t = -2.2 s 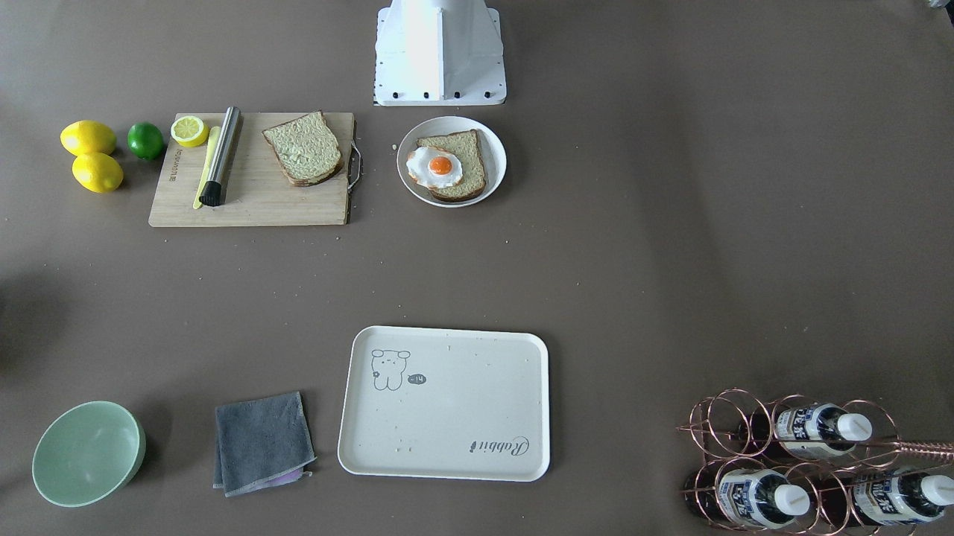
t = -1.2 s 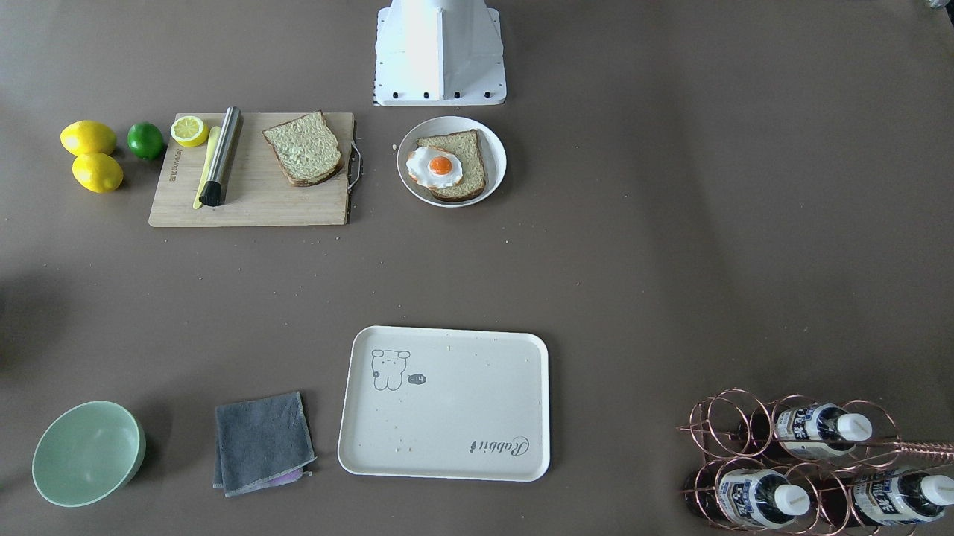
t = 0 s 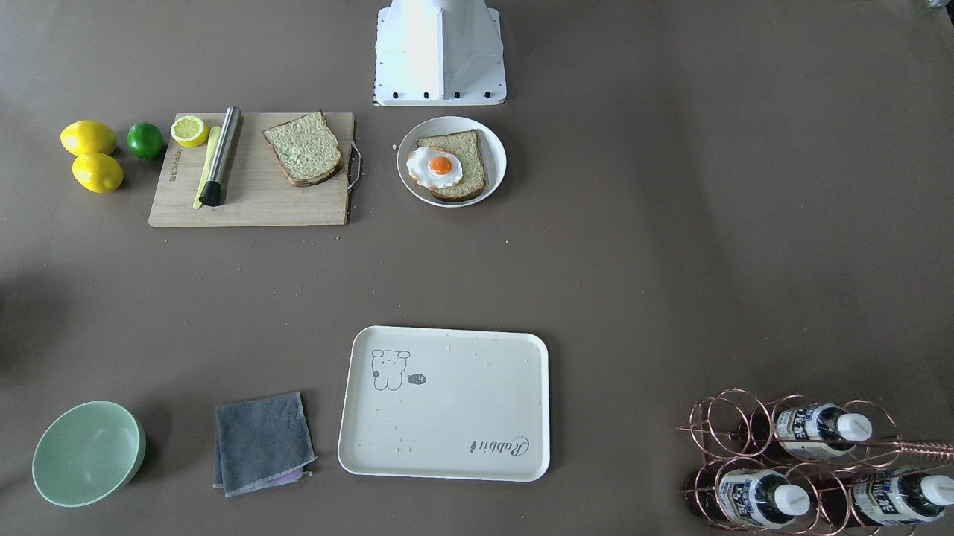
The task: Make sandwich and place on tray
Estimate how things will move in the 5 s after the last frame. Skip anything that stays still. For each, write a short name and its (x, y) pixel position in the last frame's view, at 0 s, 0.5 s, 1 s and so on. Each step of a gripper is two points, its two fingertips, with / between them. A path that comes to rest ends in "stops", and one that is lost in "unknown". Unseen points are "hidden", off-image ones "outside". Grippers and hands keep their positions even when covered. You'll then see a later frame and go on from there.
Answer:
robot's left gripper: outside outside outside outside outside outside outside outside (947, 169)/(898, 164) (840, 189)/(795, 187) (761, 199)/(716, 200)
robot's right gripper: outside outside outside outside outside outside outside outside outside outside (113, 204)/(51, 218)

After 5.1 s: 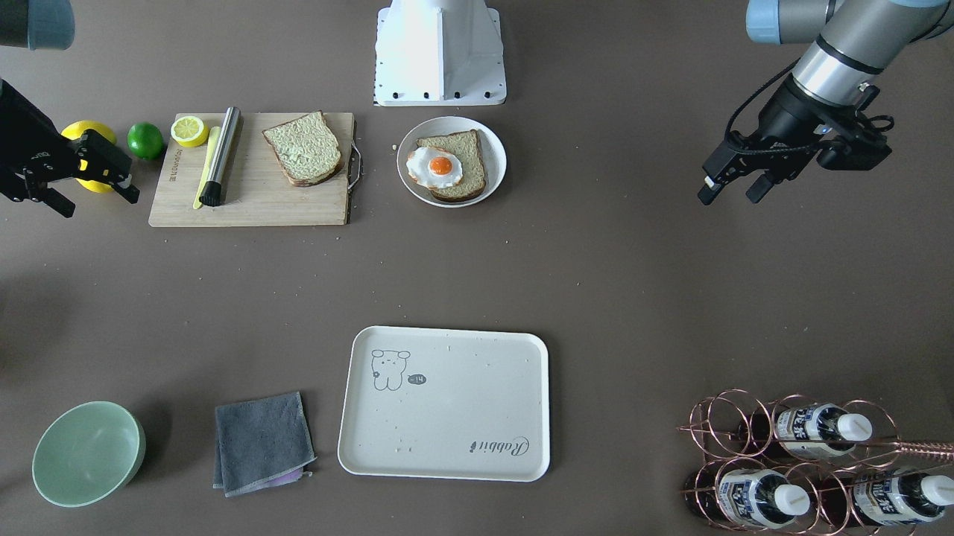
plain bread slice: (304, 147) (304, 147) (304, 147) (304, 147) (304, 147) (304, 147) (304, 147) (307, 149) (310, 151) (324, 150) (347, 145)
robot's left gripper: (749, 199)/(704, 200) (737, 198)/(692, 201) (732, 202)/(687, 205) (734, 203)/(688, 207) (735, 204)/(689, 209) (735, 204)/(689, 209) (734, 205)/(688, 210) (734, 206)/(688, 211) (733, 207)/(687, 212) stops
robot's right gripper: (137, 199)/(76, 211) (241, 182)/(186, 193) (298, 158)/(249, 175) (313, 158)/(267, 176) (308, 164)/(263, 181) (298, 161)/(258, 177) (296, 161)/(270, 172) (294, 162)/(276, 170) (289, 165)/(286, 166) (276, 159)/(273, 161) (303, 154)/(301, 155)

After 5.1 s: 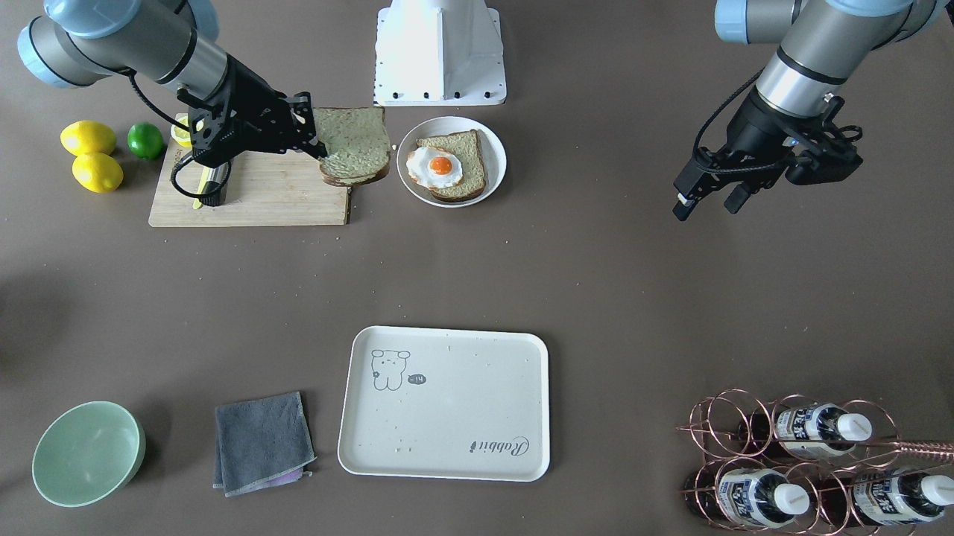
plain bread slice: (352, 144) (405, 147) (446, 151) (452, 158) stops
robot's left gripper: (728, 210)/(681, 216) (728, 211)/(681, 217) (729, 212)/(682, 218) (729, 213)/(682, 220) (724, 217)/(676, 223) (669, 203)/(623, 208) (576, 168)/(532, 171) (542, 154)/(502, 156) (524, 151)/(496, 153) (517, 149)/(494, 150) (505, 153)/(489, 155)
robot's right gripper: (323, 155)/(321, 156) (400, 148)/(398, 149) (422, 158)/(420, 159) (429, 164)/(422, 168) (425, 171)/(390, 186) (348, 206)/(301, 221) (227, 232)/(179, 245) (186, 237)/(139, 248) stops

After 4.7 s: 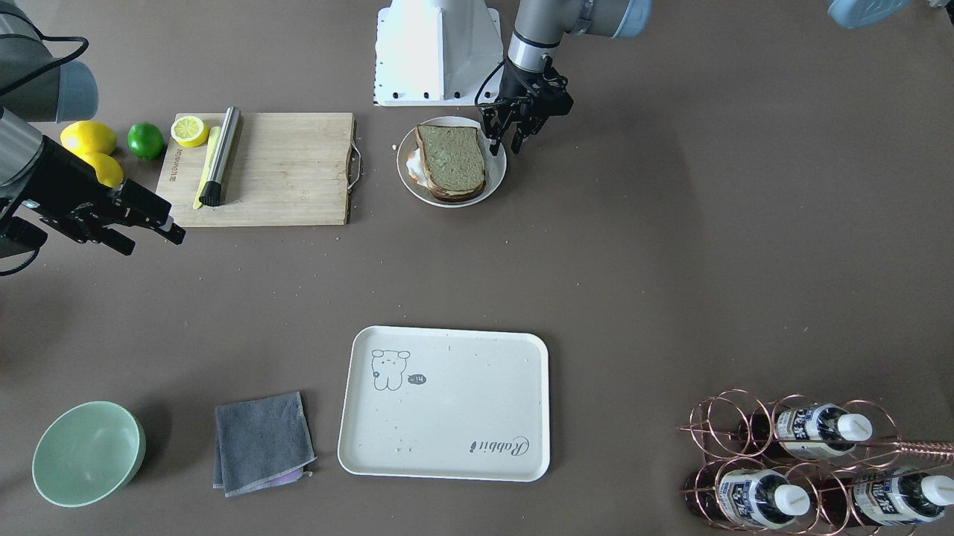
plain bread slice: (452, 159) (444, 161) (437, 162) (442, 233) (448, 308) (453, 380) (451, 388) stops
round white plate: (452, 161) (445, 162) (439, 164) (444, 235) (449, 309) (455, 381) (453, 390) (452, 397) stops
bread slice with fried egg: (449, 165) (441, 167) (434, 168) (439, 240) (444, 315) (449, 387) (447, 394) stops
robot's left gripper: (514, 150)/(494, 152) (499, 154)/(490, 154) (492, 150)/(491, 150) (501, 182)/(500, 182) (508, 262)/(507, 262) (504, 333)/(503, 334) (504, 352)/(503, 352) (506, 348)/(497, 356) (538, 337)/(503, 362) (630, 258)/(586, 278) (770, 223)/(714, 236)
robot's right gripper: (181, 240)/(134, 250) (181, 241)/(133, 251) (181, 241)/(134, 251) (180, 239)/(133, 249) (180, 238)/(133, 248) (181, 241)/(134, 251) (184, 242)/(137, 251) (185, 243)/(138, 252) (186, 241)/(139, 251) (140, 254)/(90, 261) (17, 275)/outside

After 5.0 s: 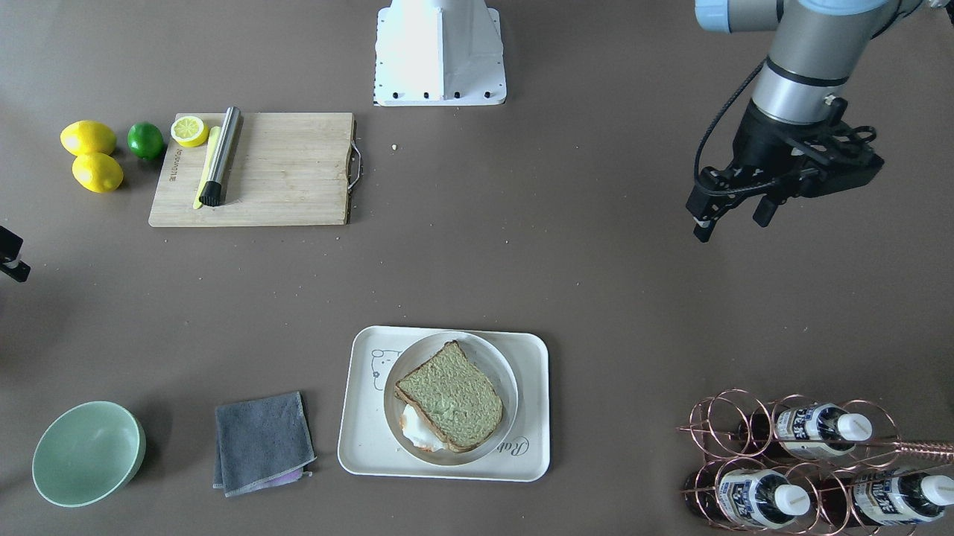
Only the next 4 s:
robot's left gripper: (757, 224)/(702, 238) outside/(925, 204) outside outside outside outside outside outside outside
robot's right gripper: (27, 275)/outside outside outside outside outside stops

